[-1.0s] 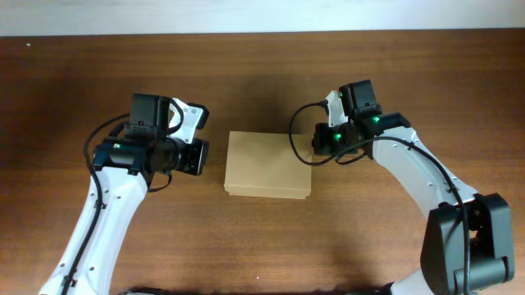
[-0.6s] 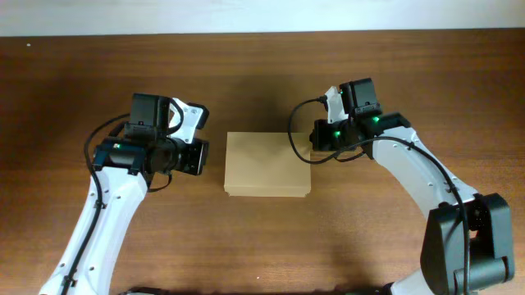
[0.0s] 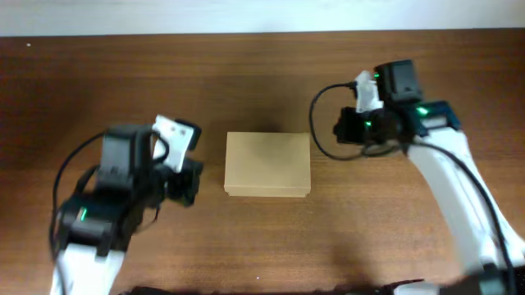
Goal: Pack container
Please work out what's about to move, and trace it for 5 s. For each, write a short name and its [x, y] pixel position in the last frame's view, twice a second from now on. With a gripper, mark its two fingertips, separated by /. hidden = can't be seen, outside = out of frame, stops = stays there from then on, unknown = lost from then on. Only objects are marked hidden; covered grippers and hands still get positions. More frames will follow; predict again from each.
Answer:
robot's left gripper: [202, 168]/[202, 168] [195, 204]/[195, 204] [175, 193]/[216, 213] [174, 194]/[216, 215] [174, 194]/[216, 215] [170, 193]/[213, 213] [153, 181]/[200, 203] [163, 198]/[205, 217] [171, 200]/[210, 218] stops
robot's right gripper: [336, 132]/[336, 132] [368, 175]/[368, 175] [364, 228]/[392, 226] [358, 241]/[399, 239] stops

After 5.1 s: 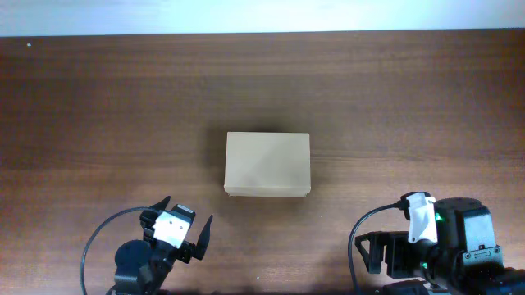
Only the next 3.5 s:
robot's right gripper: [357, 242]/[399, 240] [348, 203]/[389, 194] [331, 218]/[369, 205] [327, 227]/[361, 212] stops

